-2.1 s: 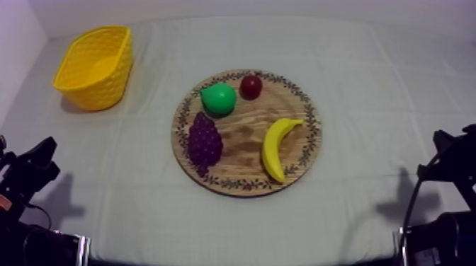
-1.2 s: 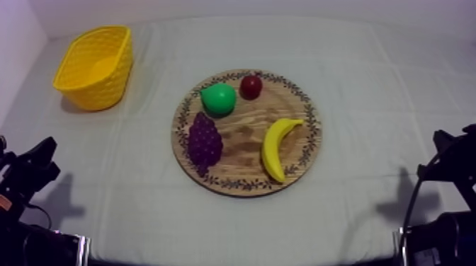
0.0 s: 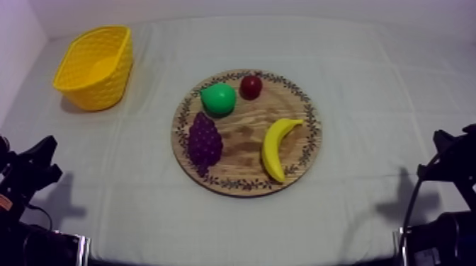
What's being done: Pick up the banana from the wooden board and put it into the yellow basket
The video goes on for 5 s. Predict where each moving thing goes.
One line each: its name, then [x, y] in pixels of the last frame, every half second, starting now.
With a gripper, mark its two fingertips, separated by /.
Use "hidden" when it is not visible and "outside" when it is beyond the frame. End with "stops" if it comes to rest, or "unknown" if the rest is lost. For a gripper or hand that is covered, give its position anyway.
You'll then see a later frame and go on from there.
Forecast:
robot's left gripper: [55, 140]/[55, 140] [51, 133]/[51, 133] [49, 88]/[49, 88] [104, 40]/[104, 40] [193, 63]/[195, 63] [238, 99]/[241, 99] [239, 116]/[267, 122] [233, 121]/[287, 132] [244, 126]/[291, 136] [238, 125]/[278, 130] [250, 141]/[281, 149]

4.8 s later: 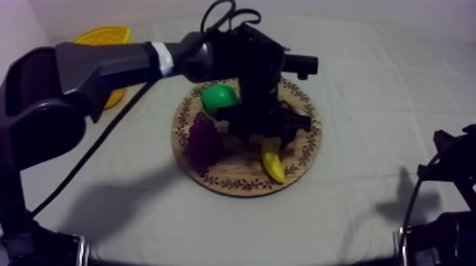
yellow banana: [278, 147] [276, 149] [266, 89] [156, 17] [95, 36] [88, 51] [89, 59] [93, 75] hidden hidden hidden
robot's left gripper: [244, 136]/[281, 144] [259, 145]/[276, 150] [252, 87]/[267, 90] [145, 24]/[160, 22] [82, 50]/[94, 46] [80, 60]/[91, 57] [83, 70]/[96, 66] [78, 69]/[95, 63] [75, 60]/[76, 60] [70, 79]/[70, 79] [64, 132]/[64, 132]

